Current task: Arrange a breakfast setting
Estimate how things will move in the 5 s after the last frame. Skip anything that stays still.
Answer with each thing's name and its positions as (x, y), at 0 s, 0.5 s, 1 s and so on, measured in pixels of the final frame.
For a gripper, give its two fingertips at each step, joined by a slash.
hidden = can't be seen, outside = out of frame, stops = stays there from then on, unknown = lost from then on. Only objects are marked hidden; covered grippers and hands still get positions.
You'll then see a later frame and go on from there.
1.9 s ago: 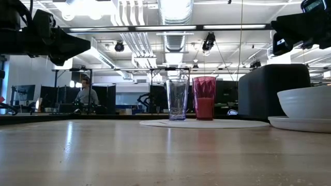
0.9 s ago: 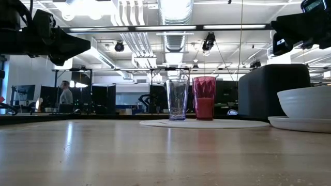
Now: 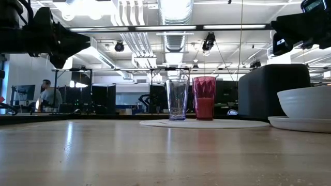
robot's left gripper: (90, 45)/(90, 40) (78, 51)/(80, 48) (62, 54)/(67, 51) (48, 35)/(59, 28) (45, 18)/(62, 7) outside outside outside outside outside outside

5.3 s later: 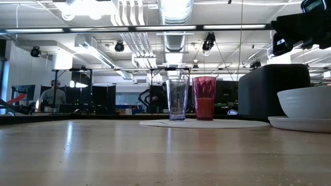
orange Pumpkin O's cereal box: hidden hidden hidden (20, 56) (31, 58) (49, 63) (65, 67) stops
robot's left gripper: outside outside outside outside (60, 28)/(60, 28) (80, 49)/(80, 49) (96, 48)/(96, 48) (95, 43)/(95, 43) (92, 30)/(92, 30) (88, 18)/(88, 18) outside

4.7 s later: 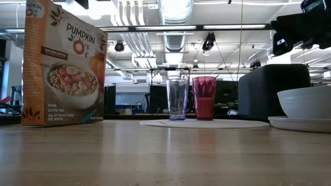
orange Pumpkin O's cereal box: (64, 66) (64, 66) (64, 66) (64, 66) (65, 66) (65, 66) (65, 66) (65, 66) (65, 66) (67, 67) (74, 68)
robot's left gripper: (87, 9)/(87, 9) outside outside outside outside outside/(23, 66) (0, 74)/(32, 78) (12, 78)/(41, 81) (25, 80)/(52, 83) (44, 81)/(67, 84) (52, 84)/(73, 88)

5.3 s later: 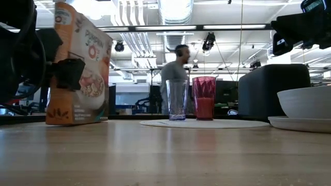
orange Pumpkin O's cereal box: (79, 69) (90, 68) (96, 68) (87, 71) (76, 74) (66, 76) stops
robot's left gripper: (65, 86)/(79, 87) (78, 86)/(79, 86) (84, 84)/(84, 84) (78, 88)/(78, 88) (67, 91)/(67, 91) (58, 92)/(58, 92) (56, 93)/(56, 93) (53, 92)/(53, 92) (53, 92)/(53, 92) (50, 91)/(54, 93) (43, 94)/(55, 98)

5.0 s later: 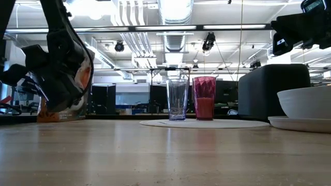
robot's left gripper: (43, 94)/(55, 98) (44, 95)/(60, 100) (42, 101)/(59, 106) (44, 104)/(62, 108) (84, 91)/(99, 95) (96, 86)/(110, 90) (103, 81)/(114, 85) (126, 57)/(135, 60) (141, 59)/(144, 57) (163, 75)/(167, 73) (177, 88)/(181, 88)
robot's right gripper: (276, 27)/(272, 29) (276, 27)/(272, 29) (276, 27)/(272, 29) (276, 27)/(272, 29) (276, 27)/(272, 29) (276, 27)/(272, 29) (276, 27)/(272, 29) (276, 27)/(272, 29) (276, 26)/(272, 29) (275, 19)/(272, 23) (257, 41)/(257, 44)

